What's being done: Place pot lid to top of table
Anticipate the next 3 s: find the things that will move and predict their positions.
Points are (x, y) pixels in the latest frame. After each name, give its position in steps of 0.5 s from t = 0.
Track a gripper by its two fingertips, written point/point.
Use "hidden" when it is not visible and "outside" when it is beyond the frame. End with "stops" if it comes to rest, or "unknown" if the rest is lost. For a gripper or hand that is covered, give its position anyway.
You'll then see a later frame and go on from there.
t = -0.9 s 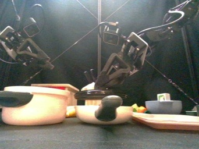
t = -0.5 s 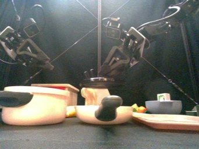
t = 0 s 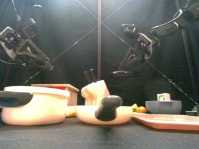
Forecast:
black glass pot lid: (124, 74) (121, 85) (119, 95) (118, 103) (118, 108) (118, 110) (118, 110)
left gripper: (53, 67)/(51, 70) (53, 68)/(51, 70) (53, 69)/(50, 71) (52, 69)/(50, 72) (52, 70)/(49, 73) stops
right gripper: (120, 70)/(123, 70) (120, 81)/(123, 81) (121, 92)/(123, 92) (120, 99)/(123, 99) (119, 104)/(122, 104) (118, 106)/(121, 106) (117, 107)/(121, 106)

